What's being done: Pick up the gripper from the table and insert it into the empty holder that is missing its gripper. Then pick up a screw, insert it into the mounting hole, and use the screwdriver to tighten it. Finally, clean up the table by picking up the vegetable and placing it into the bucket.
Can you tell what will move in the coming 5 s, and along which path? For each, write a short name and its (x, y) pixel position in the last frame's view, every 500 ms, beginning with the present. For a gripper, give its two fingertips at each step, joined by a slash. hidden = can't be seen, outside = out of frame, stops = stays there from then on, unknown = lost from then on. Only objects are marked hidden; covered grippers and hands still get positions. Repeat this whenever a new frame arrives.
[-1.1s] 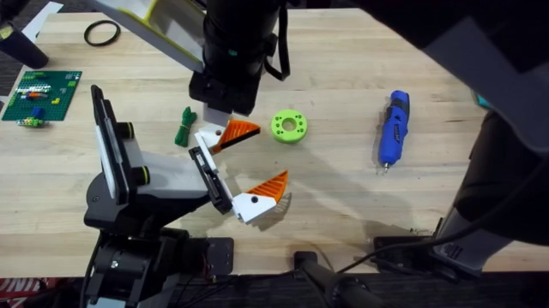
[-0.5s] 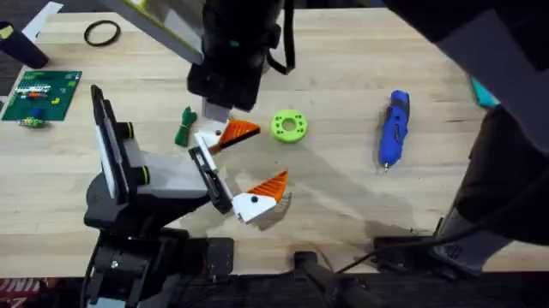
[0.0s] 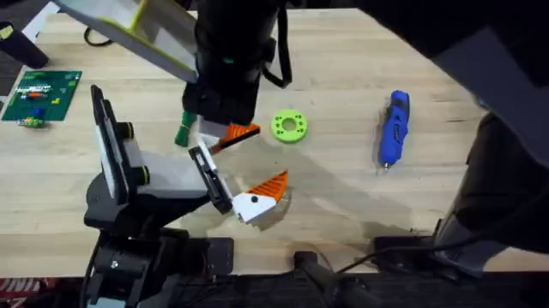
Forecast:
right gripper: (233, 80)/(238, 59) (232, 81)/(238, 59) (232, 81)/(237, 60) (231, 79)/(236, 58) (230, 77)/(235, 56) (229, 76)/(235, 54) (228, 74)/(233, 53) (227, 74)/(232, 53) (227, 74)/(232, 53) (222, 102)/(238, 29) (222, 102)/(238, 27)

